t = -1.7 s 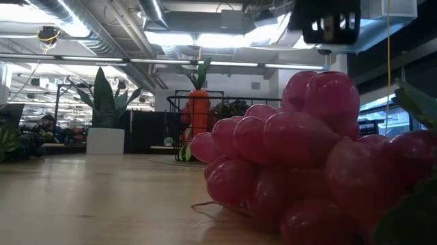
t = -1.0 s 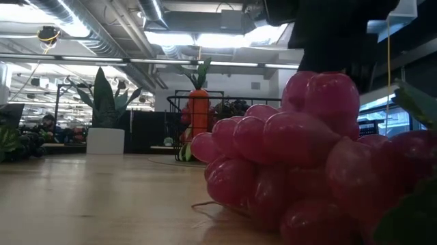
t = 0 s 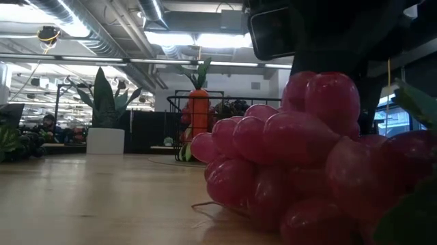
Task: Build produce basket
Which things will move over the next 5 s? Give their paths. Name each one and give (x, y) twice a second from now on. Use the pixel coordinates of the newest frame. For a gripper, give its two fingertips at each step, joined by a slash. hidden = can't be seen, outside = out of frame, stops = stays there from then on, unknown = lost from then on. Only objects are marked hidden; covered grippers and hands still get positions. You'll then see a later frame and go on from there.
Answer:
red grape bunch: (328, 167) (325, 166) (323, 165) (321, 164) (237, 62) (246, 15) (263, 56) (270, 102) (264, 110) (272, 121) (272, 121)
robot's left gripper: outside outside outside outside outside outside outside outside outside outside (30, 20)/(37, 18)
robot's right gripper: (290, 105)/(294, 132) (263, 104)/(271, 129) (276, 107)/(281, 129) (275, 112)/(275, 112) (238, 16)/(238, 16) outside (265, 27)/(265, 27) (274, 80)/(274, 80) (266, 89)/(267, 89) (262, 81)/(266, 79) (245, 16)/(249, 18)

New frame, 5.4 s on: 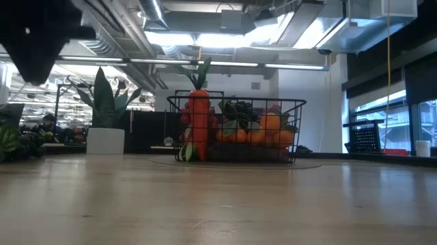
black grape bunch: (16, 144) (16, 144) (16, 144) (15, 144) (14, 142) (51, 98) (118, 46) (171, 41) (203, 73) (202, 89) (198, 97)
robot's left gripper: (32, 78)/(41, 81) (22, 116)/(31, 119) (22, 131)/(31, 134) (12, 138)/(21, 141) (17, 141)/(17, 141) (70, 87)/(70, 87) (136, 12)/(136, 12) (193, 7)/(193, 7) (213, 53)/(213, 53) (216, 73)/(216, 73) (215, 76)/(217, 77)

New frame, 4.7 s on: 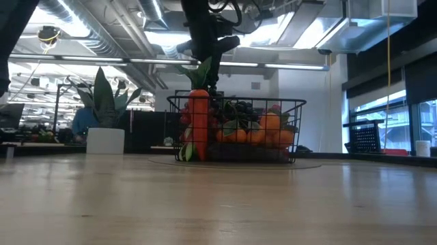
black grape bunch: (201, 91) (195, 101) (193, 104) stops
robot's left gripper: (216, 76)/(216, 76) (214, 76)/(217, 76) (200, 26)/(200, 26) outside outside outside outside outside outside outside outside

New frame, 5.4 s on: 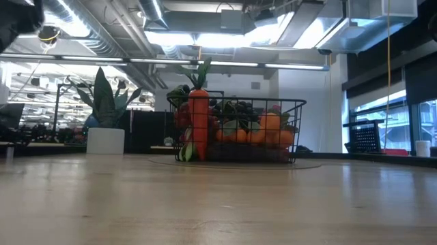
robot's left gripper: outside outside outside outside outside (61, 39)/(61, 39) (58, 43)/(58, 43) stops
robot's right gripper: outside outside outside outside outside (418, 14)/(418, 14) (410, 21)/(410, 21) stops

